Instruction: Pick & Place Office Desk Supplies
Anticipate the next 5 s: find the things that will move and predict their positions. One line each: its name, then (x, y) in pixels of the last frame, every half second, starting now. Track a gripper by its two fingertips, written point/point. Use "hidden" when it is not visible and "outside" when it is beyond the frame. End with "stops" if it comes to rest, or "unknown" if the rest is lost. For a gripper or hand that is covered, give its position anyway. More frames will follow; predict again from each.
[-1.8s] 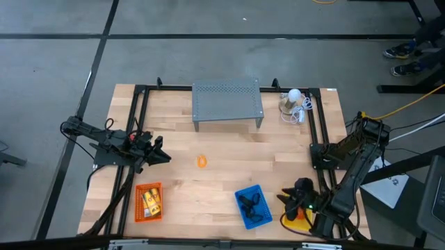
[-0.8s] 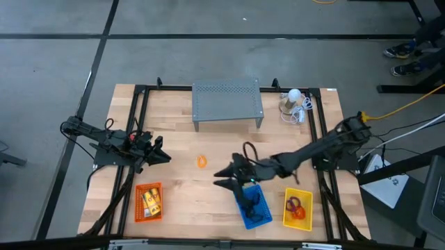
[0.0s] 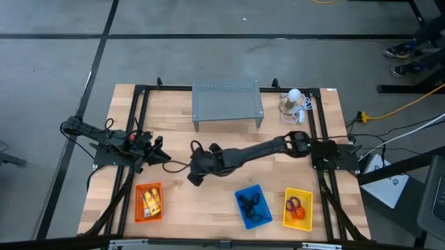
small orange scissors: hidden hidden hidden hidden hidden (204, 179) (219, 187) (245, 201) hidden hidden (285, 225)
robot's right gripper: (194, 165)/(199, 159) (203, 156)/(208, 151) (206, 162)/(211, 157) (209, 159)/(210, 158) (202, 168)/(202, 168) (202, 173)/(202, 172) (224, 183)/(224, 183) (250, 196)/(250, 196) (256, 231)/(256, 231) outside (282, 226)/(282, 226)

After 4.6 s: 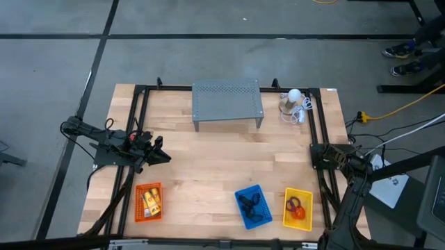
small orange scissors: hidden (285, 225) (289, 212) (293, 204) (294, 205) (296, 207) hidden hidden hidden (296, 208) (296, 208)
robot's left gripper: (171, 160)/(170, 162) (171, 160)/(170, 162) (171, 160)/(170, 162) (171, 160)/(170, 162) (171, 160)/(170, 162) (171, 160)/(170, 162) (171, 160)/(170, 162) (171, 160)/(170, 162) (171, 158)/(170, 160) (172, 147)/(172, 149) (170, 149)/(169, 151)
robot's right gripper: outside (288, 222)/(289, 222) (294, 210)/(295, 210) (297, 199)/(297, 198) (298, 204)/(301, 202) (295, 210)/(303, 204) (292, 212)/(301, 205) (265, 210)/(272, 199) (255, 204)/(263, 193) (249, 192)/(256, 182) (248, 183)/(255, 173)

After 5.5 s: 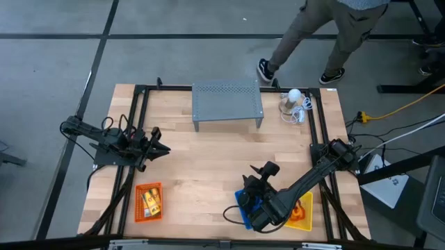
robot's left gripper: (170, 151)/(169, 153) (175, 150)/(175, 152) (172, 153)/(171, 156) (174, 152)/(173, 155) (174, 152)/(174, 155) (175, 155)/(174, 158) (170, 162)/(169, 165) (169, 170)/(168, 174) (157, 181)/(156, 186) (153, 181)/(152, 186) (151, 180)/(151, 186)
robot's right gripper: (244, 174)/(251, 165) (242, 172)/(249, 163) (241, 166)/(248, 157) (257, 162)/(266, 156) (251, 170)/(260, 162) (221, 185)/(226, 173) (222, 185)/(228, 173) (223, 186)/(228, 175) stops

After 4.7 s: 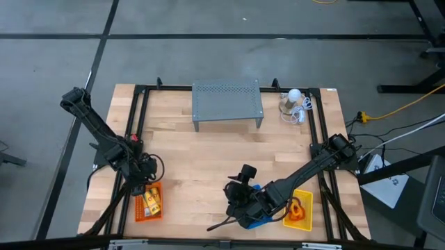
orange basket with glue sticks: (149, 202) (149, 200) (149, 198) (149, 198) (149, 198) (146, 198) (145, 202) (164, 187) (188, 151) (203, 122) (205, 109)
robot's left gripper: (152, 180)/(152, 185) (154, 178)/(154, 183) (147, 174)/(149, 178) (131, 185)/(135, 188) (134, 190)/(139, 193) (134, 190)/(139, 193) (141, 189)/(141, 189) (162, 174)/(162, 174) (186, 138)/(186, 138) (192, 104)/(192, 104) (198, 90)/(198, 90)
robot's right gripper: (224, 189)/(229, 177) (224, 189)/(229, 177) (224, 190)/(229, 178) (223, 187)/(227, 175) (218, 182)/(222, 170) (218, 184)/(221, 172) (218, 184)/(221, 172) (217, 184)/(221, 172) stops

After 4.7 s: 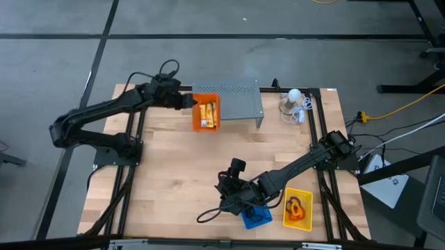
orange basket with glue sticks: (207, 112) (205, 106) (203, 100) (202, 98) stops
robot's left gripper: (195, 100)/(195, 100) (195, 85)/(195, 85) (192, 88)/(192, 88) (192, 88)/(192, 88) (192, 86)/(192, 86) (194, 86)/(194, 86) (193, 86)/(193, 86) (191, 85)/(194, 85) (191, 86)/(198, 85) (184, 75)/(191, 76) (162, 95)/(162, 105)

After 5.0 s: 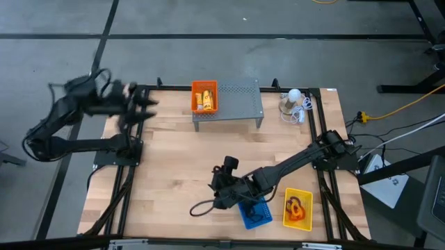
blue basket with black cable: (253, 206) (253, 206) (253, 206) (253, 206) (253, 206) (253, 206) (253, 206) (253, 206) (255, 207) (250, 180) (243, 145)
robot's left gripper: (162, 95)/(162, 105) (157, 125)/(153, 134) (171, 133)/(169, 140) (176, 140)/(175, 146) (176, 156)/(173, 163) (175, 164)/(172, 171) stops
robot's right gripper: (209, 183)/(212, 172) (211, 153)/(217, 144) (242, 141)/(249, 133) (263, 170)/(272, 162) (267, 193)/(276, 186) (262, 191)/(272, 184) (259, 201)/(268, 195) (261, 200)/(268, 195) (263, 198)/(264, 198) (254, 191)/(254, 191) (248, 144)/(248, 144)

